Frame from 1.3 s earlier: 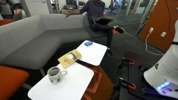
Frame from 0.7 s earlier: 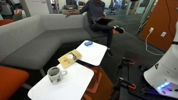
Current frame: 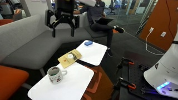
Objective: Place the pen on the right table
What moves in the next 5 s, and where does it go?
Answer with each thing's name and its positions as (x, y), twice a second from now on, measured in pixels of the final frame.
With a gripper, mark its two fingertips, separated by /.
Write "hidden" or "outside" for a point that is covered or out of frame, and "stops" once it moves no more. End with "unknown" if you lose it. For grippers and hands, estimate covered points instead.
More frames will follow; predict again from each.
gripper: (71, 36)/(54, 37) (60, 52)/(43, 52) (58, 62)/(43, 61) (60, 64)/(45, 64) (61, 64)/(47, 64) (60, 69)/(50, 69) (58, 68)/(49, 68) (54, 69)/(50, 69) (54, 70)/(49, 70) stops

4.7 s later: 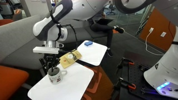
green pen: (54, 76) (54, 76) (54, 76) (54, 76) (54, 76) (54, 75) (54, 73) (62, 66) (70, 60) (77, 55) (81, 55)
gripper: (52, 72)/(48, 71) (53, 70)/(49, 70) (54, 72)/(51, 71) (56, 72)/(53, 72) (57, 74)/(53, 74) (55, 77)/(52, 77) (50, 74)/(48, 74) (44, 67)/(42, 67) (62, 58)/(61, 58) (78, 56)/(78, 55) (87, 52)/(86, 52)

